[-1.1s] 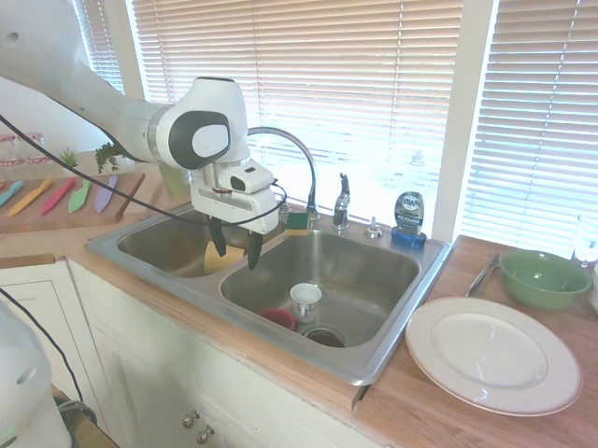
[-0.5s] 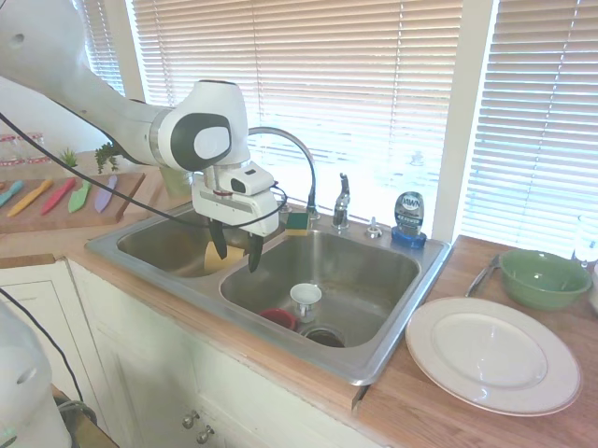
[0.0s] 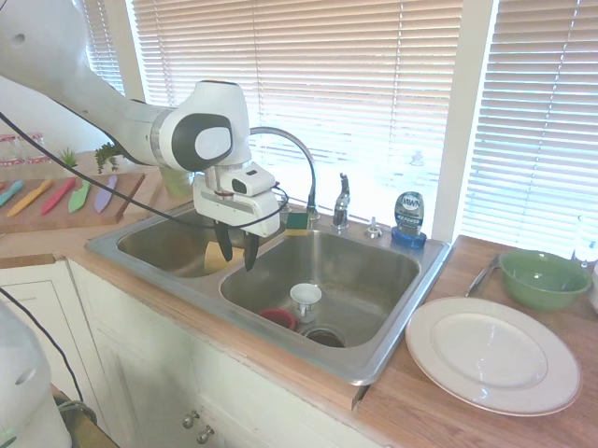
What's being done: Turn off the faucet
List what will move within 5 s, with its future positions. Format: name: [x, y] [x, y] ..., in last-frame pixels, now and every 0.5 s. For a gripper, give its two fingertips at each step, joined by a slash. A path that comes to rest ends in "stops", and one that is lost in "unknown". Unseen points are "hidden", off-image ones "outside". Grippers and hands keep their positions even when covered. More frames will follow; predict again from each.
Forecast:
chrome faucet handle: [344, 189] [344, 189] [344, 189] [344, 189] [344, 189] [342, 195] [340, 198] stops
gripper: [253, 264]/[230, 254] [258, 252]/[249, 248] [297, 207]/[295, 206] [326, 177]/[326, 177] [342, 166]/[342, 166] [341, 175]/[341, 175] [335, 184]/[335, 184] [331, 188]/[331, 188] [318, 201]/[318, 201] [289, 219]/[289, 219] [253, 242]/[253, 242]

